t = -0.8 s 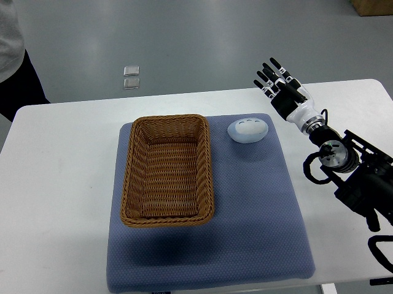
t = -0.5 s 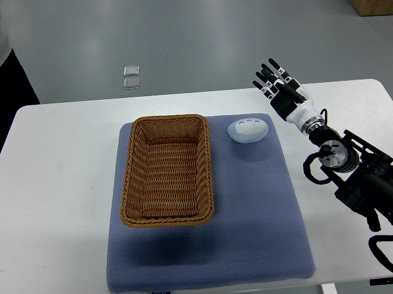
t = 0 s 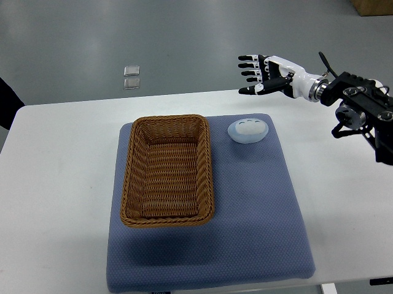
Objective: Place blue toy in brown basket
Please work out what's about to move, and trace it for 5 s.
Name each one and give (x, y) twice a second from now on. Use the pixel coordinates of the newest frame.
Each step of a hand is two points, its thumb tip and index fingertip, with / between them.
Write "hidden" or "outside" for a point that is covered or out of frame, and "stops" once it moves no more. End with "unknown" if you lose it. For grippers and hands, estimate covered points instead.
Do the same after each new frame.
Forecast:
light blue plush toy: (247, 130) (247, 130) (247, 130) (247, 130) (248, 132) (252, 116) (221, 106) (190, 123) (176, 148) (165, 167) (164, 165)
five-fingered robot hand: (239, 91)/(239, 58) (260, 112)/(230, 86) (257, 123)/(230, 97) (254, 135)/(230, 108) (252, 143)/(232, 119) (250, 124)/(237, 104) (218, 112)/(205, 92) (192, 126)/(175, 105) (185, 146)/(165, 125) (176, 159)/(153, 138) (152, 120)/(127, 90)

